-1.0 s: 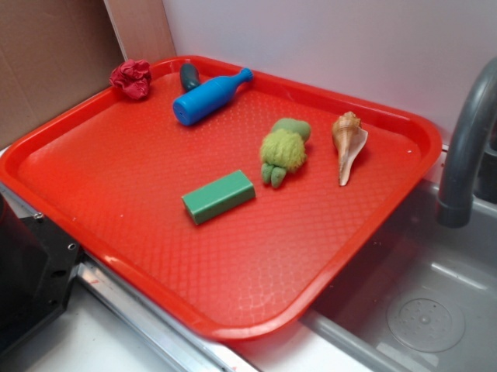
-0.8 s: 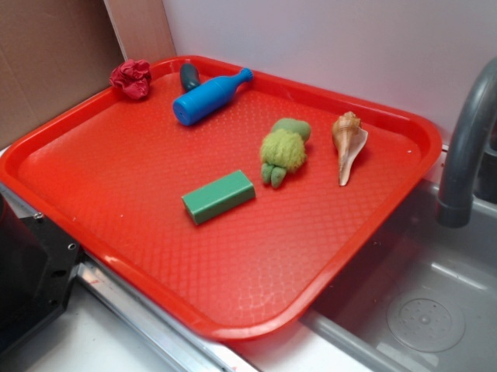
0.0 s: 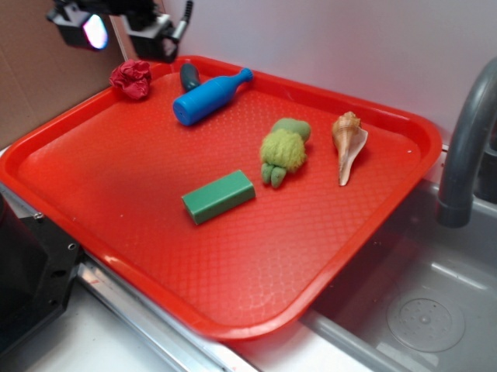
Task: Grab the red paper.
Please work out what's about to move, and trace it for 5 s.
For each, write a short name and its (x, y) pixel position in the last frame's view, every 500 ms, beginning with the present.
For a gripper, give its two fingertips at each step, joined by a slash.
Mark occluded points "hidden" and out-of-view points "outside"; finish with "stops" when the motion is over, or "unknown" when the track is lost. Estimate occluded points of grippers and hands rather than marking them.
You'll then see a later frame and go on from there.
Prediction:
crumpled red paper: (131, 79) (131, 79) (131, 79) (131, 79) (131, 79) (131, 79) (132, 79) (133, 79) (134, 79) (143, 75) (144, 74)
dark green toy pickle: (190, 79) (190, 79) (190, 79) (190, 79) (190, 79) (190, 79) (190, 79) (190, 79) (190, 79) (197, 75) (200, 74)
robot's right gripper: (92, 44)/(150, 53) (105, 52)/(162, 56) (106, 60)/(162, 61) (125, 95)/(179, 87) (130, 89)/(180, 80) (121, 83)/(170, 74) (101, 75)/(151, 67) (112, 80)/(161, 76) (126, 90)/(173, 89) (132, 90)/(178, 89) (122, 89)/(169, 86)

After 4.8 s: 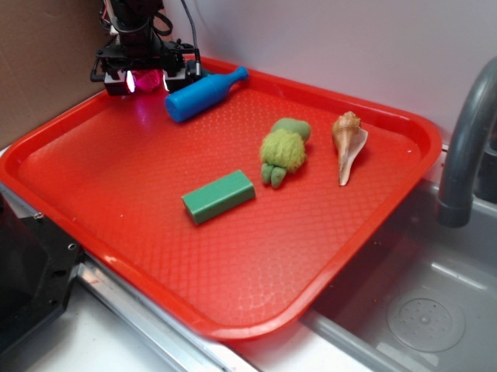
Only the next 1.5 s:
crumpled red paper: (145, 74) (143, 74) (133, 72) (130, 72)
robot's right gripper: (126, 89)/(173, 87) (118, 88)/(164, 84) (116, 83)/(145, 80) (120, 83)/(149, 80)

